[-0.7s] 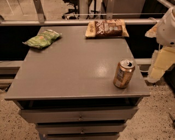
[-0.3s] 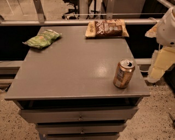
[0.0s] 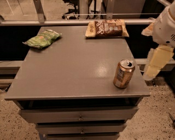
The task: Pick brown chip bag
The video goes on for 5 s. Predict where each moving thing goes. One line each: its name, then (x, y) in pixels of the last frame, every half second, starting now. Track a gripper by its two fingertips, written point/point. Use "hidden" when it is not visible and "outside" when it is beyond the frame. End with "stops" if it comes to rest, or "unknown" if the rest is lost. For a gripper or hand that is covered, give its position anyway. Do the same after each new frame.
robot gripper: (147, 78)/(142, 33) (125, 64)/(123, 23) (104, 48)/(107, 15) (101, 49)/(107, 16) (96, 46)/(107, 16) (93, 39)/(108, 17) (97, 37)/(111, 19) (101, 37)/(115, 21) (105, 36)/(117, 22) (109, 35)/(118, 23) (113, 30)/(115, 27)

